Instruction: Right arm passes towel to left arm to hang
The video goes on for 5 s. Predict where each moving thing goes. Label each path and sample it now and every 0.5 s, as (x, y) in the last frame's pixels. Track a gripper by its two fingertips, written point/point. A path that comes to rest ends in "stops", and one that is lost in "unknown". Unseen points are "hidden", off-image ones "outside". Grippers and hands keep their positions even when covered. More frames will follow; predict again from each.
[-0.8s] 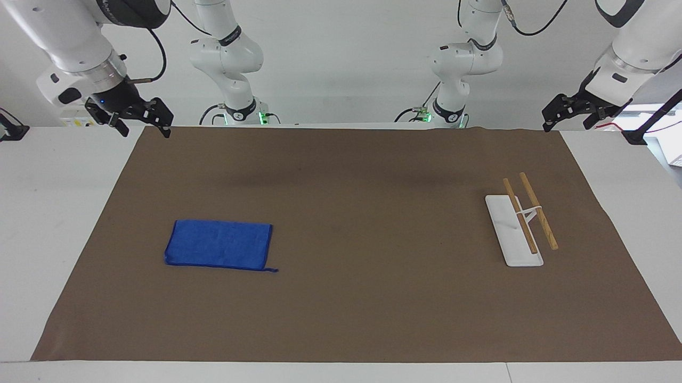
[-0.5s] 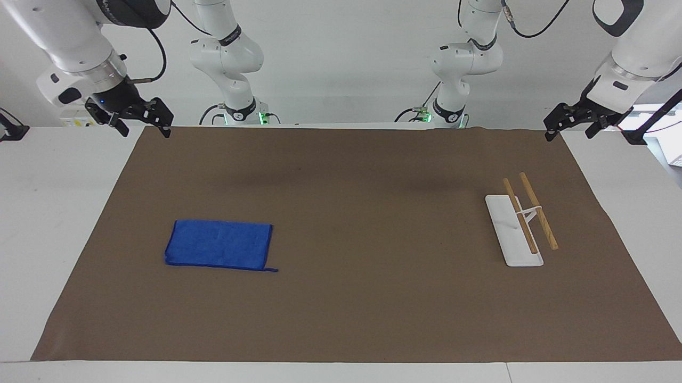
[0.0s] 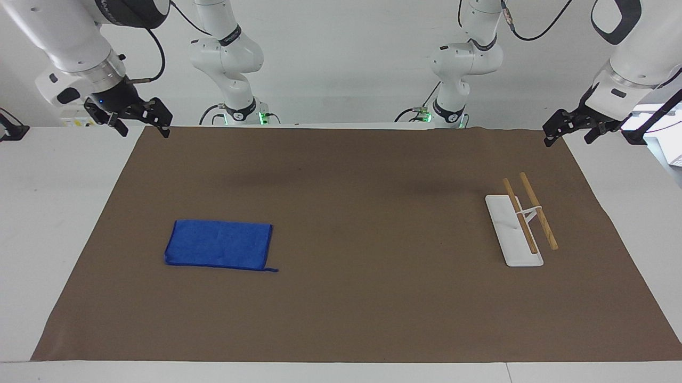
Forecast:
blue towel: (218, 245) (218, 245) (218, 245) (218, 245) (218, 245) (218, 245) (220, 244) (248, 241) (305, 227) (356, 210) (390, 199)
robot's left gripper: (550, 144)/(587, 141) (549, 143)/(586, 140) (549, 143)/(586, 140) (549, 143)/(586, 140) (549, 143)/(586, 140) (549, 143)/(586, 140) (548, 141)/(585, 138) (556, 137)/(591, 133) (540, 155)/(568, 142) (477, 188)/(491, 168) (430, 198)/(437, 175)
robot's right gripper: (127, 133)/(166, 135) (158, 175)/(196, 176) (196, 233)/(228, 235) (204, 232)/(231, 233) (208, 233)/(234, 234) (212, 234)/(233, 235) (221, 235)/(224, 235) (240, 229)/(242, 229) (305, 212)/(306, 212) (366, 193)/(367, 194) (390, 186)/(391, 187)

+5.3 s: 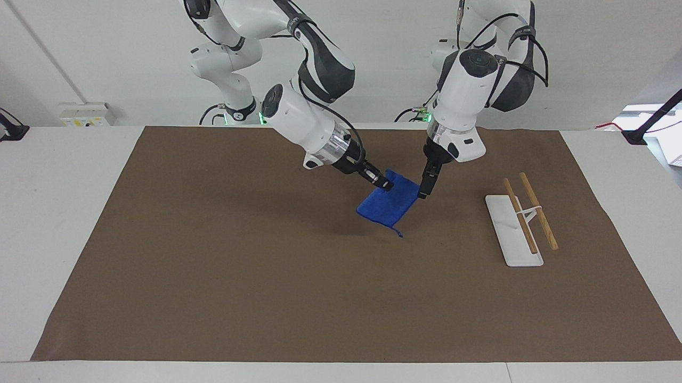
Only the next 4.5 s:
blue towel: (389, 199) (390, 198) (404, 199) (422, 200) (480, 216) (515, 217) (534, 215) (533, 218) (531, 217) (525, 221)
robot's left gripper: (422, 198)/(428, 177) (416, 205)/(419, 196) (418, 200)/(418, 199) (436, 185)/(436, 185) (507, 191)/(507, 190) (551, 194)/(552, 194) (586, 197)/(586, 196) (577, 200)/(577, 200) (576, 198)/(576, 196) (566, 201)/(569, 182)
robot's right gripper: (389, 187)/(390, 188) (389, 186)/(390, 187) (391, 187)/(392, 188) (367, 193)/(382, 200) (237, 225)/(265, 231) (132, 167)/(169, 176) (111, 132)/(151, 139) (113, 132)/(155, 137) (106, 128)/(147, 133) (110, 130)/(150, 133)

